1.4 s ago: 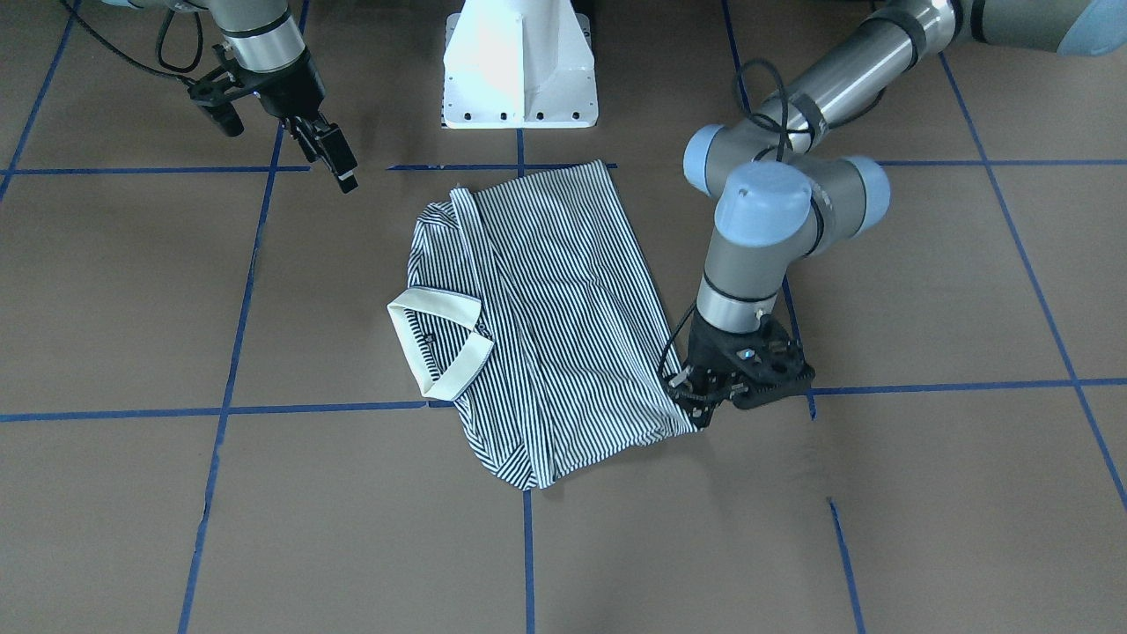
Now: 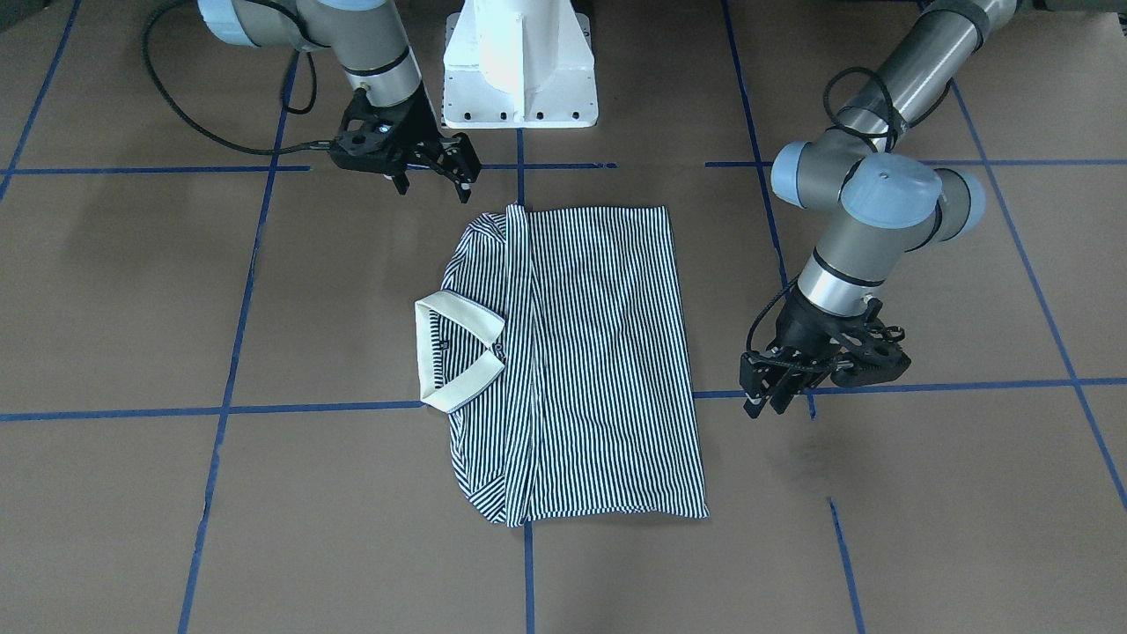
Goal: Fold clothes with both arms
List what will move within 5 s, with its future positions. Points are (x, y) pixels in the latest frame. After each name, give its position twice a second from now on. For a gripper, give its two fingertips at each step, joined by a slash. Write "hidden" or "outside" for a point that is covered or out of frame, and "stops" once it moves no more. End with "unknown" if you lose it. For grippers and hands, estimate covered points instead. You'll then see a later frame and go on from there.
robot's left gripper: (780, 405)/(756, 408) (787, 385)/(763, 389) stops
robot's right gripper: (486, 200)/(426, 196) (531, 209)/(471, 214) (539, 220)/(483, 226) (534, 221)/(479, 227) (518, 222)/(464, 227) (450, 209)/(393, 214) (460, 200)/(402, 206) (522, 233)/(466, 240) (524, 247)/(482, 252) (527, 250)/(491, 255) (505, 255)/(504, 255)

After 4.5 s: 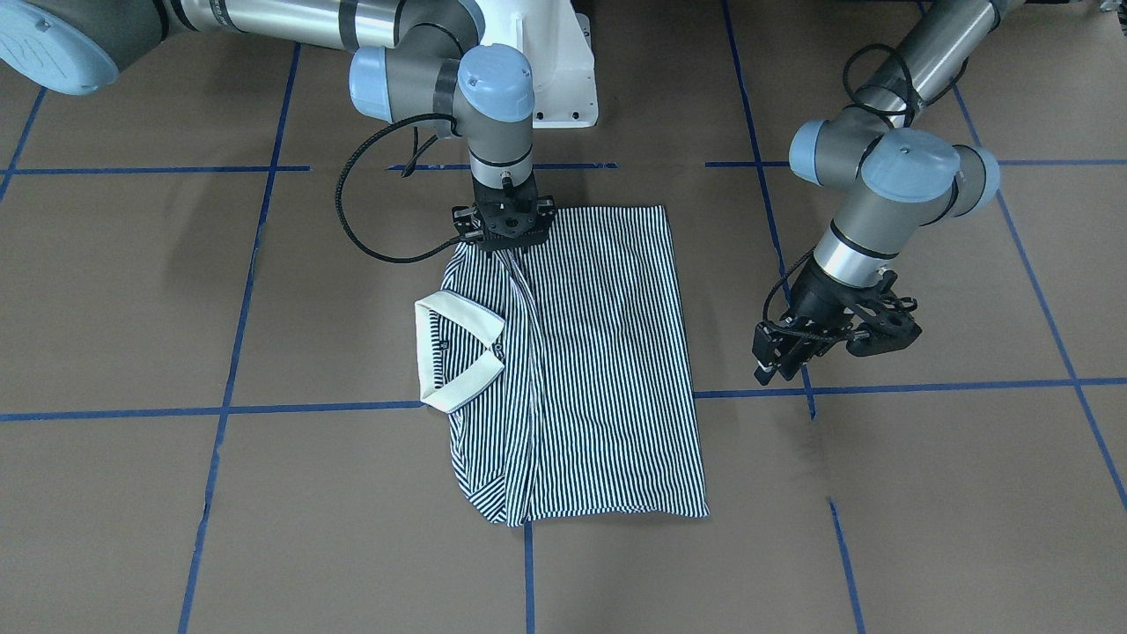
robot's right gripper: (525, 250)/(493, 255) (504, 255)/(503, 255) (481, 251)/(480, 252) (491, 242)/(462, 245) (507, 250)/(448, 257) (517, 279)/(457, 287) (511, 286)/(452, 293) (519, 285)/(459, 292) (508, 289)/(475, 293) (496, 291)/(495, 291) (506, 287)/(505, 287)

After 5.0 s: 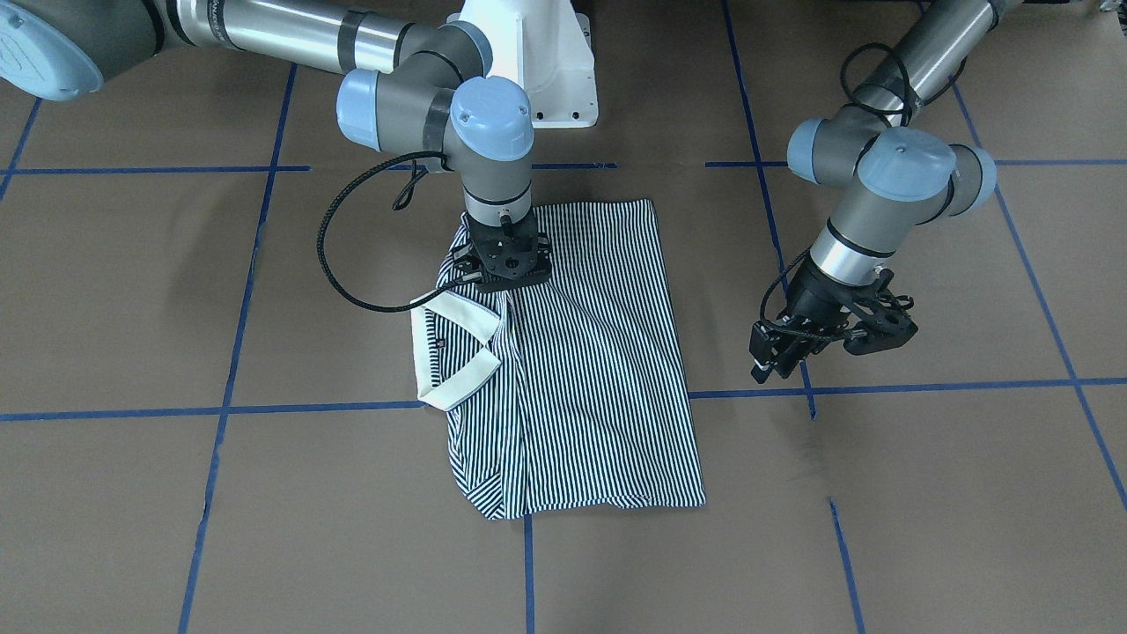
robot's left gripper: (779, 378)/(756, 383) (779, 378)/(756, 383) (779, 379)/(756, 383) (779, 379)/(756, 383) (779, 378)/(756, 383) (779, 378)/(756, 383) (778, 378)/(755, 382) (775, 376)/(752, 380) (761, 362)/(738, 365) stops
robot's right gripper: (506, 287)/(505, 287) (489, 289)/(488, 289) (476, 288)/(455, 291) (467, 285)/(441, 288) (522, 320)/(462, 324) (514, 348)/(451, 355) (452, 358)/(389, 367) (449, 352)/(384, 362) (499, 303)/(442, 291) (494, 250)/(456, 232) (495, 232)/(460, 215)

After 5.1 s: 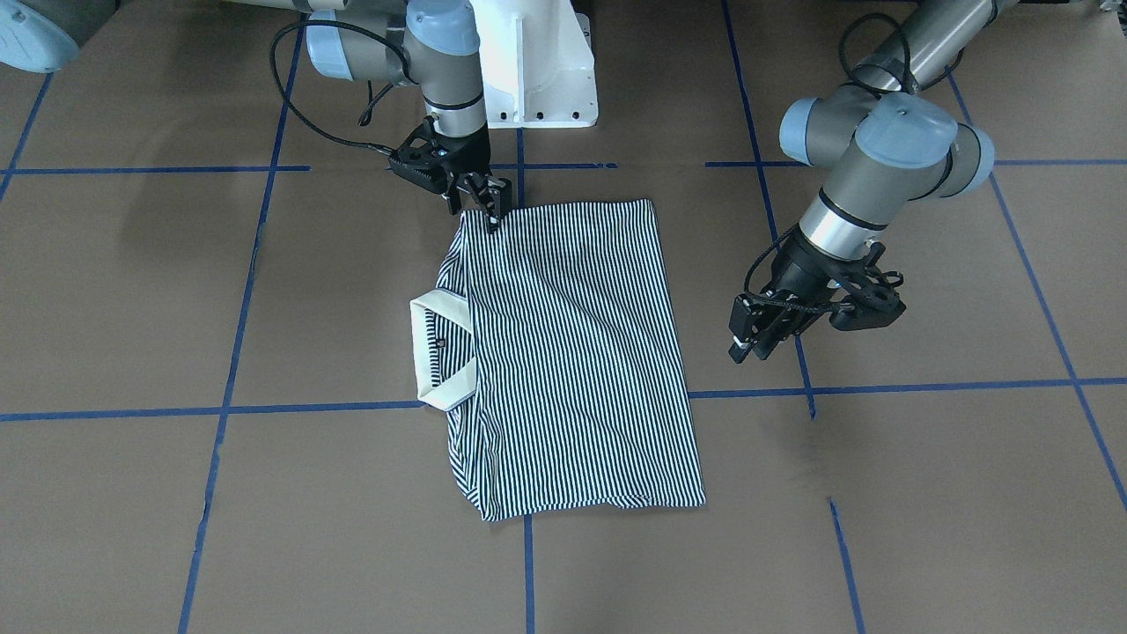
striped shirt with white collar: (562, 358) (562, 358) (561, 357) (560, 356) (560, 355) (559, 355) (559, 354) (558, 354) (558, 354) (555, 348) (537, 320)
robot's left gripper: (757, 360)/(734, 362) (758, 360)/(735, 362) (760, 360)/(737, 362) (752, 351)/(730, 354) (685, 265)/(666, 269) (645, 216)/(628, 222) (649, 203)/(627, 212) (643, 196)/(625, 203) (632, 199)/(632, 199) (632, 192)/(631, 192) (619, 142)/(618, 142)
robot's right gripper: (494, 232)/(459, 215) (485, 232)/(462, 221) (472, 230)/(470, 229) (473, 228)/(471, 228) (467, 221)/(466, 220) (467, 219)/(465, 218) (470, 218)/(468, 217) (471, 217)/(469, 217) (469, 218)/(467, 217) (467, 216)/(465, 215) (440, 155)/(438, 154)

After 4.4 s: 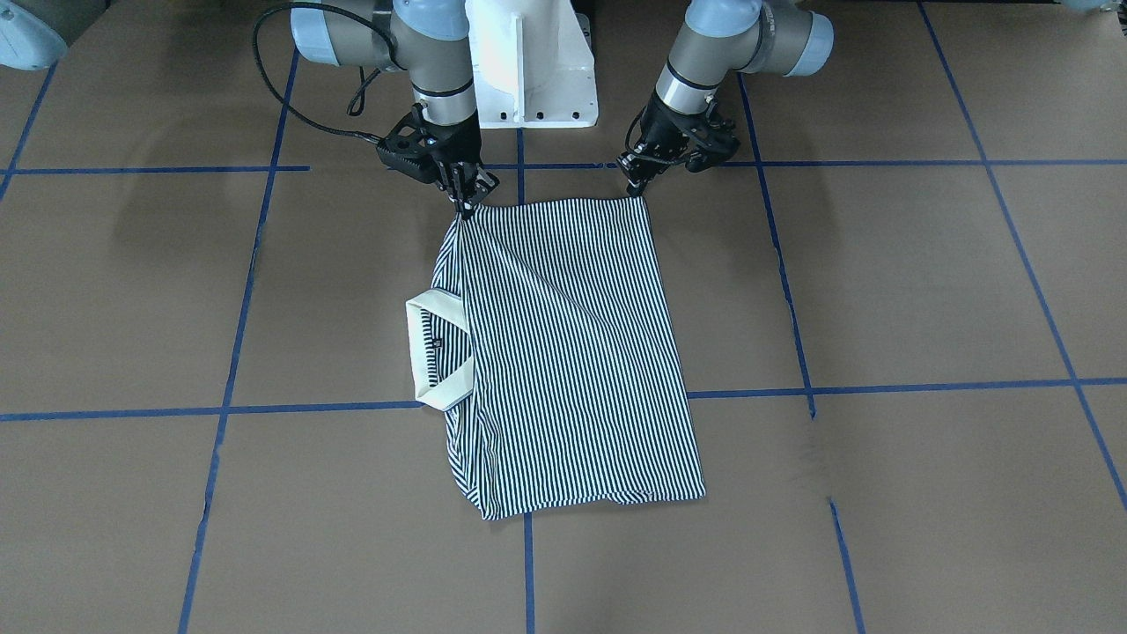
striped shirt with white collar: (558, 354) (541, 325) (523, 297) (510, 277) (515, 304) (516, 323) stops
robot's left gripper: (632, 193)/(632, 194) (621, 159)/(621, 159) (612, 94)/(612, 94) (602, 160)/(602, 160) (626, 232)/(625, 232) (655, 334)/(652, 334) (695, 381)/(671, 385) (622, 337)/(612, 338) (557, 323)/(557, 323) (564, 354)/(563, 354) (592, 430)/(592, 430)
robot's right gripper: (467, 217)/(466, 216) (447, 173)/(445, 173) (416, 119)/(414, 118) (420, 184)/(418, 183) (434, 268)/(432, 267) (456, 374)/(452, 371) (433, 429)/(392, 401) (403, 403)/(347, 372) (394, 396)/(337, 367) (394, 394)/(338, 366) (415, 384)/(358, 357)

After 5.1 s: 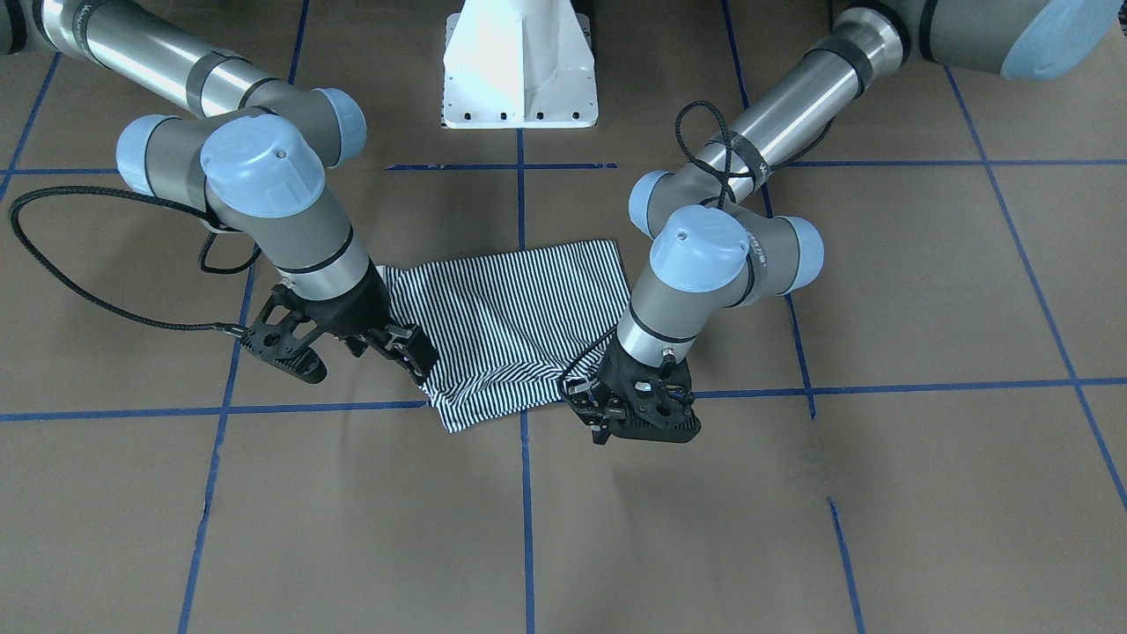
robot's left gripper: (596, 440)/(596, 440) (646, 418)/(646, 418) (696, 389)/(695, 389) (702, 385)/(701, 385) (731, 384)/(730, 384) (860, 397)/(859, 397) (1088, 393)/(1087, 393) outside outside outside outside
robot's right gripper: (423, 379)/(366, 354) (475, 352)/(419, 333) (493, 359)/(483, 356) (497, 404)/(497, 404) (431, 471)/(431, 471) (174, 471)/(174, 471) outside outside outside outside outside

